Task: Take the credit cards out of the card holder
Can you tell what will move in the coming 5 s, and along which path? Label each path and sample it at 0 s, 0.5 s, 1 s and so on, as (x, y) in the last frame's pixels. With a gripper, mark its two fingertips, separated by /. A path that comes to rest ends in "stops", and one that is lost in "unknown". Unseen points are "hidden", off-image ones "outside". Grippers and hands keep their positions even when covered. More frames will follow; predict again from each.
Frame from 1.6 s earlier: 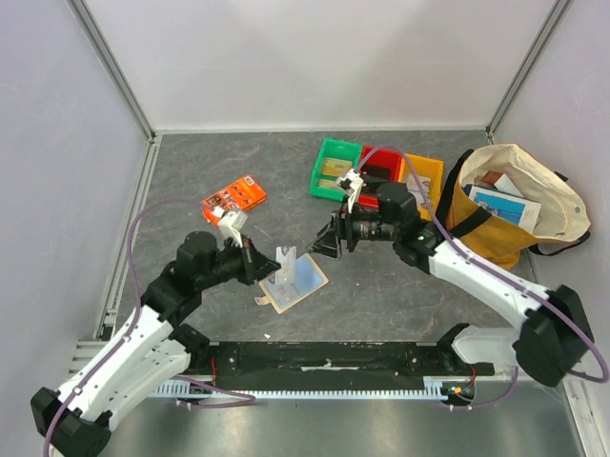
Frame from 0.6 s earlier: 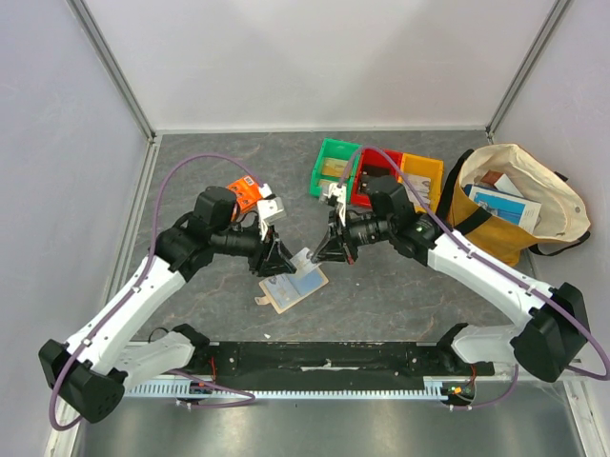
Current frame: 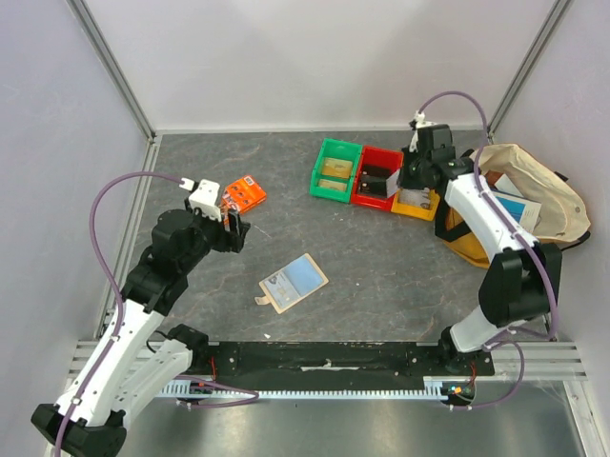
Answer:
silver credit card: (393, 183) hidden hidden hidden hidden (416, 186) stops
robot's left gripper: (224, 216)/(249, 223) (216, 216)/(241, 221) (218, 218)/(242, 222) (231, 226)/(252, 229) (257, 271)/(271, 271) (268, 293)/(270, 293) (270, 297)/(270, 297) (271, 294)/(271, 294) (273, 284)/(274, 284) stops
robot's right gripper: (398, 182)/(398, 182) (414, 178)/(414, 178) (416, 184)/(428, 186) (361, 197)/(376, 194) (298, 270)/(306, 265) (290, 286)/(296, 283) (290, 289)/(295, 287) (299, 281)/(306, 279) (288, 278)/(293, 275) (290, 282)/(295, 280) (297, 283)/(297, 283)

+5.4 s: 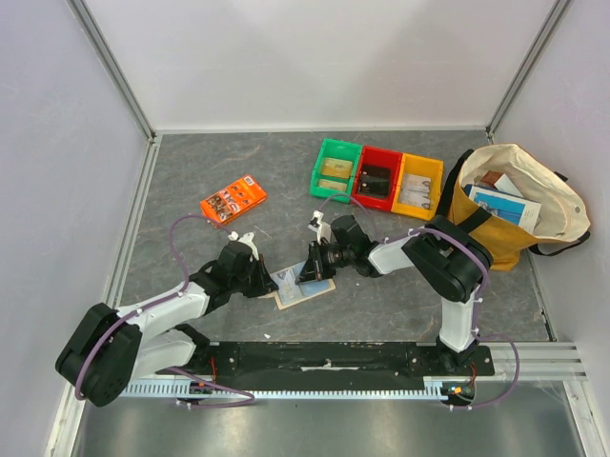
robot's right gripper: (296, 283)/(296, 283) (303, 280)/(303, 280) (298, 279)/(301, 278) (295, 282)/(297, 282) (297, 281)/(297, 281) (302, 277)/(302, 277) (297, 282)/(301, 281) (297, 277)/(298, 277) (303, 280)/(303, 280) (304, 271)/(311, 268) (304, 275)/(311, 272)

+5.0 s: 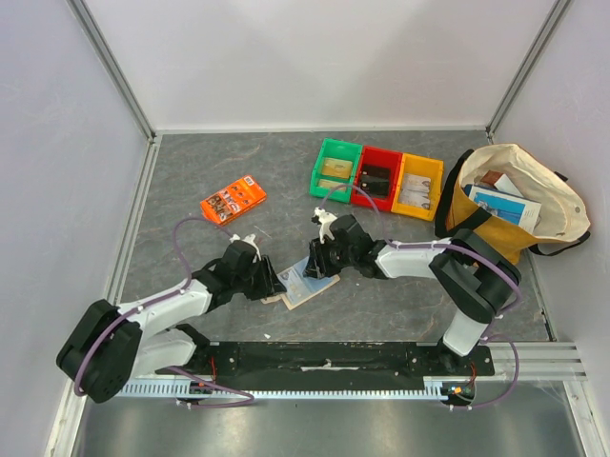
beige card holder: (307, 281) (305, 277) (302, 275) (305, 281) (307, 288) (308, 288) (311, 290) (315, 290) (319, 289) stops
silver credit card: (295, 286) (296, 279) (294, 278) (295, 284) (295, 290) (297, 291) (300, 291) (305, 291) (309, 290) stops
robot's left gripper: (276, 291)/(284, 289) (280, 286)/(280, 286) (281, 279)/(281, 279) (280, 289)/(280, 289) (273, 289)/(279, 287) (282, 294)/(284, 294) (290, 292)/(291, 292) (292, 291)/(293, 291) (292, 292)/(294, 291) (301, 290)/(301, 290) (301, 290)/(301, 290)
robot's right gripper: (304, 275)/(311, 272) (303, 276)/(310, 273) (303, 276)/(314, 272) (297, 285)/(305, 283) (300, 284)/(306, 282) (301, 285)/(306, 284) (307, 288)/(308, 288) (312, 289)/(312, 289) (319, 286)/(319, 286) stops

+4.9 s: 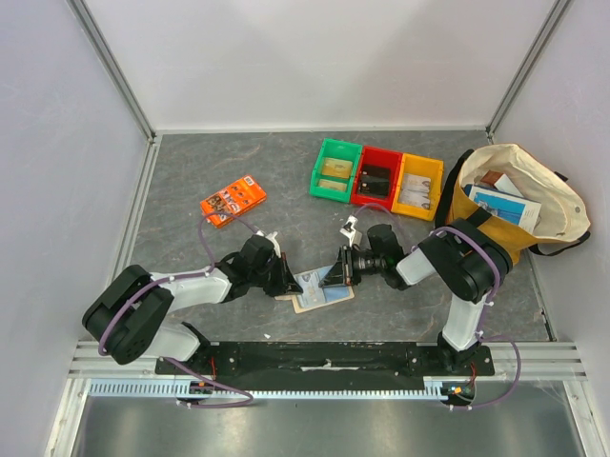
robot's right gripper: (320, 285)/(321, 285) (322, 285)/(323, 285) (321, 283)/(322, 283) (320, 283)/(320, 283) (325, 283)/(325, 283) (328, 281)/(328, 281) (328, 281)/(328, 281) (329, 280)/(329, 280) (329, 280)/(329, 280) (335, 278)/(335, 278) (335, 284)/(336, 284)

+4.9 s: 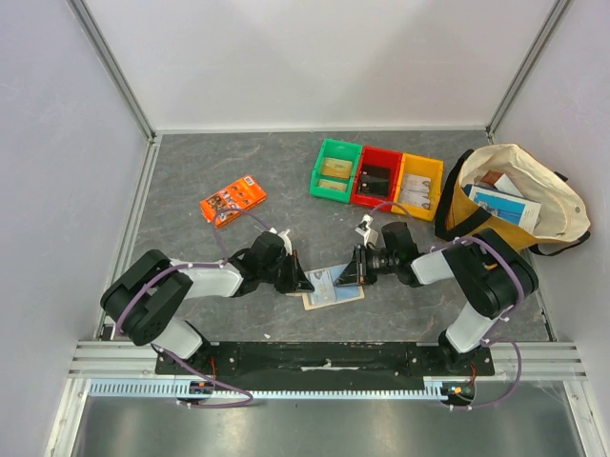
silver credit card: (323, 287) (323, 287) (323, 287) (324, 288) (324, 288) (326, 288) (329, 287) (330, 286) (331, 286) (331, 286) (350, 260)
robot's right gripper: (335, 284)/(336, 284) (334, 292)/(335, 292) (335, 295)/(335, 295) (337, 293)/(337, 293) (336, 294)/(337, 294) (336, 293)/(336, 293) (341, 288)/(344, 289) (339, 280)/(344, 280) (336, 280)/(340, 280) (337, 280)/(337, 280) (357, 256)/(357, 256)

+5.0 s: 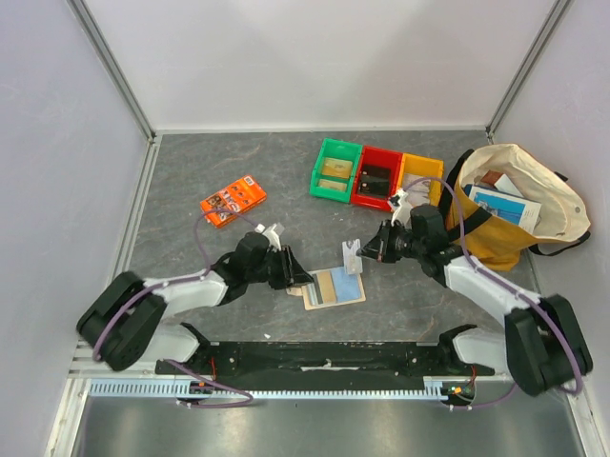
silver credit card: (352, 257) (345, 243) (333, 239) (325, 240) (323, 253) (323, 265) (334, 247) (391, 201) (409, 190) stops
robot's left gripper: (307, 281)/(313, 279) (311, 252)/(320, 251) (321, 253)/(327, 253) (322, 253)/(322, 253) (311, 262)/(311, 262) (308, 276)/(308, 276) (299, 261)/(305, 268) (223, 226)/(249, 226) (208, 227)/(237, 225) stops
robot's right gripper: (358, 253)/(358, 253) (351, 241)/(351, 241) (341, 239)/(341, 239) (339, 241)/(340, 241) (346, 244)/(353, 236) (340, 264)/(342, 254) (339, 255)/(339, 255) (396, 206)/(396, 206) (418, 194)/(418, 194) (411, 190)/(411, 190) (410, 192)/(422, 197)

